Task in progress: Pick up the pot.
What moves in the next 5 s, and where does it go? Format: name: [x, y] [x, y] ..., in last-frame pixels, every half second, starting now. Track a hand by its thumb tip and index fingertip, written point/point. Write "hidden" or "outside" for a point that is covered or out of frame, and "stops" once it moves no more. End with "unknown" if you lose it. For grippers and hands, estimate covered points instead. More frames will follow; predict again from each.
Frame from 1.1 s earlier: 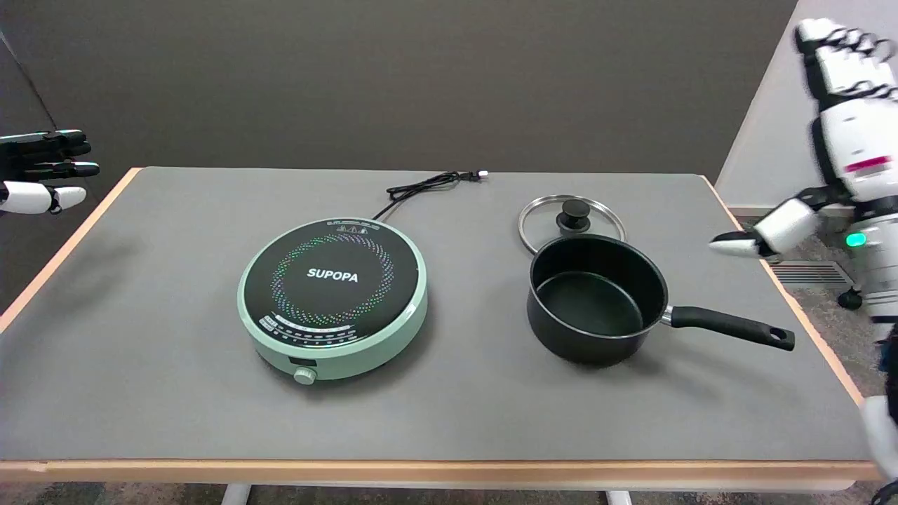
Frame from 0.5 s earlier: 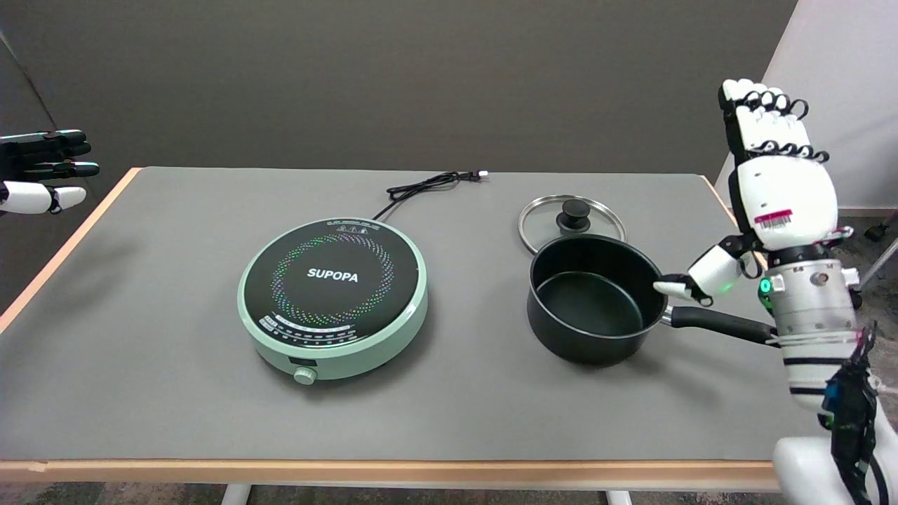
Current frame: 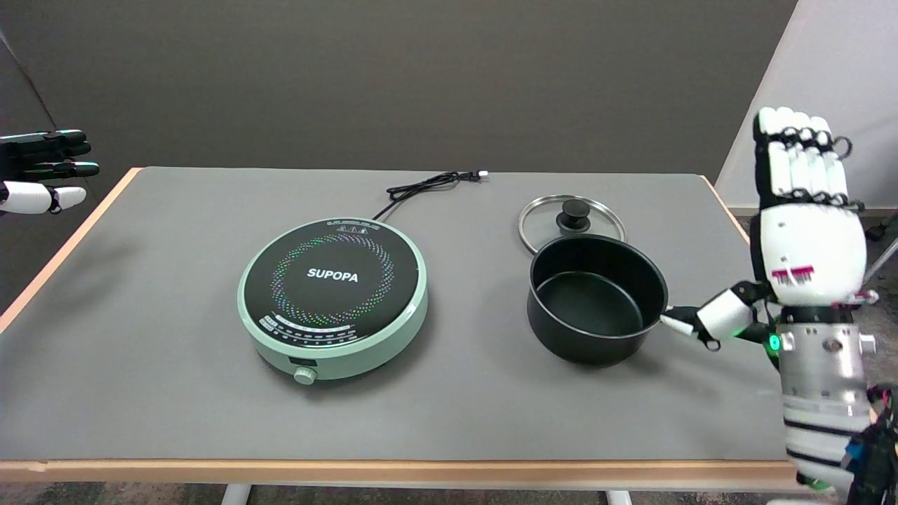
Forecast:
right robot hand: [662, 318]/[765, 111] [669, 352]/[794, 160] [662, 379]/[766, 199] [660, 399]/[744, 223] [662, 398]/[730, 225] [662, 387]/[717, 218] [668, 384]/[722, 219] [674, 381]/[728, 219] [677, 378]/[729, 220] [670, 375]/[714, 222] [674, 364]/[702, 239]

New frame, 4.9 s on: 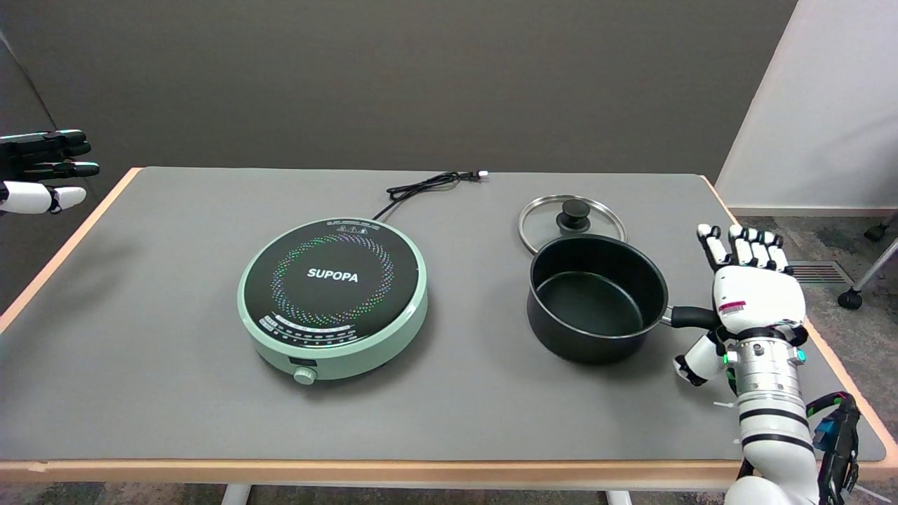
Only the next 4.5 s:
black saucepan: [613, 303] [613, 303] [613, 303] [613, 303] [614, 303] [613, 304] [614, 301] [616, 286] [618, 280] [607, 269]
right robot hand: [675, 363]/[703, 230] [672, 366]/[696, 275] [676, 369]/[697, 289] [685, 378]/[703, 305] [684, 374]/[705, 309] [679, 353]/[709, 313] [678, 348]/[709, 313] [683, 334]/[710, 311] [685, 330]/[711, 309] [678, 314]/[702, 294]

